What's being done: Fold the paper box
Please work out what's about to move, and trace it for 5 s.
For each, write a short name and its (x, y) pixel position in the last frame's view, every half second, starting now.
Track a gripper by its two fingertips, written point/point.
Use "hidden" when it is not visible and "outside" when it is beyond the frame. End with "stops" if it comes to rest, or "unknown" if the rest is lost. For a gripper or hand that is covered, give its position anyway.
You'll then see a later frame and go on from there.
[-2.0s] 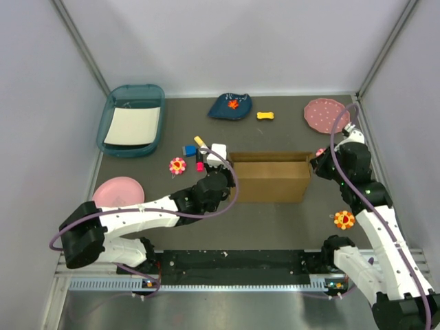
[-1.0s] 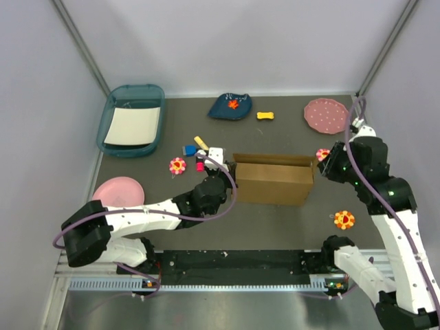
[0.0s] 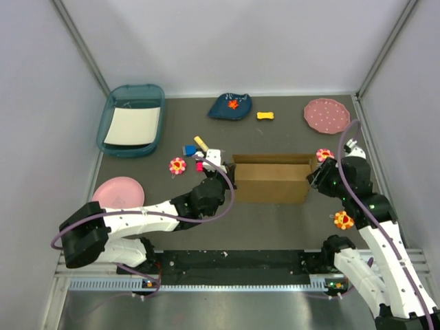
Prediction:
brown cardboard box: (272, 179) (267, 174) (259, 171) (250, 169) stops
robot's left gripper: (234, 166)/(234, 166) (229, 166)/(229, 166) (219, 161)/(219, 161) (212, 156)/(212, 156) stops
robot's right gripper: (309, 177)/(316, 180) (301, 168)/(307, 172) (293, 168)/(297, 171) (284, 168)/(289, 171) (300, 165)/(308, 167) (293, 159)/(302, 160) (289, 153)/(297, 154) (290, 152)/(292, 152) (292, 154)/(292, 154) (292, 160)/(292, 160) (290, 164)/(297, 165)

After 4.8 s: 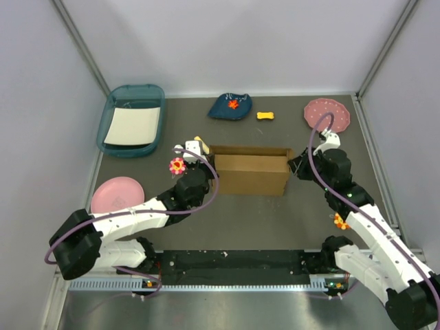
robot's left gripper: (213, 156)/(213, 156) (214, 157)/(214, 157) (214, 157)/(214, 157) (214, 156)/(214, 156) (214, 156)/(214, 156) (212, 157)/(214, 157) (209, 162)/(217, 163) (201, 159)/(210, 160) (204, 154)/(211, 155) (209, 155)/(210, 156) (210, 156)/(210, 156)

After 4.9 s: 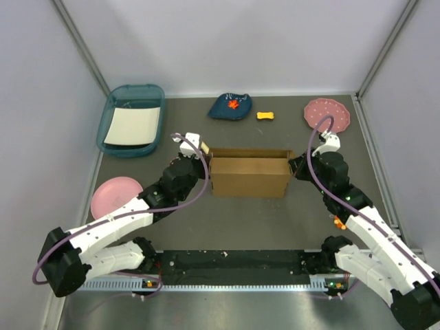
robot's right gripper: (290, 162)/(290, 162) (290, 162)/(290, 162) (290, 164)/(292, 164) (291, 168)/(296, 169) (291, 164)/(299, 165) (294, 158)/(297, 158) (294, 161)/(294, 161) (291, 167)/(291, 167) (291, 168)/(291, 168) (293, 169)/(304, 172) (294, 143)/(307, 145)

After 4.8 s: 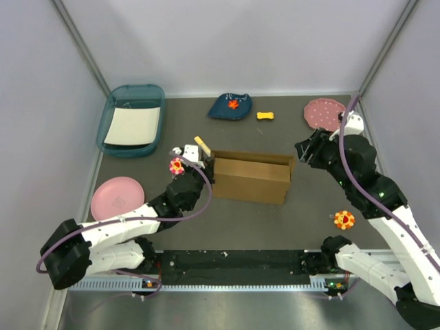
robot's left gripper: (211, 158)/(212, 158) (202, 161)/(208, 162) (198, 150)/(206, 152) (206, 172)/(206, 172) (235, 206)/(235, 206) (239, 206)/(239, 206) (250, 200)/(250, 200) (250, 191)/(250, 191) (252, 190)/(252, 190) (258, 188)/(258, 188) (268, 185)/(268, 185)
robot's right gripper: (297, 144)/(309, 146) (295, 143)/(308, 145) (295, 144)/(309, 146) (301, 135)/(307, 137) (277, 104)/(278, 104) (269, 122)/(269, 122) (259, 139)/(259, 139) (255, 163)/(255, 163) (254, 169)/(254, 169) (253, 171)/(253, 171) (252, 187)/(252, 187)

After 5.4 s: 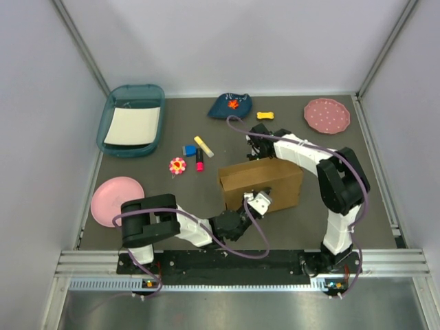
brown cardboard box: (261, 185) (265, 192) (261, 188) (251, 184) (252, 184) (253, 184) (253, 184) (253, 184) (253, 184) (253, 184) (245, 187)
robot's left gripper: (269, 186)/(269, 186) (271, 192)/(271, 192) (268, 194)/(268, 194) (238, 187)/(238, 188) (236, 180)/(236, 181) (225, 177)/(226, 177) (197, 156)/(198, 156) (210, 152)/(211, 151) (213, 148)/(214, 148) (188, 160)/(190, 159) (189, 175)/(191, 174)
robot's right gripper: (253, 188)/(253, 188) (256, 184)/(256, 184) (254, 183)/(254, 183) (257, 181)/(257, 181) (262, 189)/(262, 189) (275, 176)/(275, 176) (293, 172)/(293, 172) (293, 198)/(293, 198) (288, 205)/(288, 205) (266, 157)/(266, 157) (237, 167)/(237, 167)

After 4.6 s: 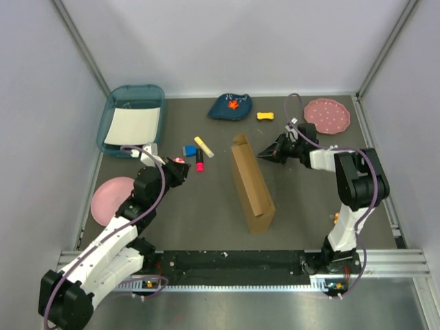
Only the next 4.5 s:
brown cardboard box: (253, 184) (243, 188) (239, 191) (234, 195) stops
robot's left gripper: (188, 165)/(189, 164) (189, 177)/(190, 177) (183, 177)/(185, 177) (176, 174)/(178, 173) (177, 175)/(178, 174) (184, 169)/(185, 168) (190, 168)/(191, 167) (190, 176)/(192, 175) (186, 180)/(186, 180) (207, 200)/(207, 200)
robot's right gripper: (257, 155)/(257, 155) (235, 174)/(235, 174) (230, 191)/(230, 191) (272, 157)/(272, 157) (293, 190)/(293, 190) (276, 217)/(276, 217) (269, 217)/(269, 217) (272, 214)/(272, 214) (280, 215)/(280, 215) (287, 210)/(287, 210)

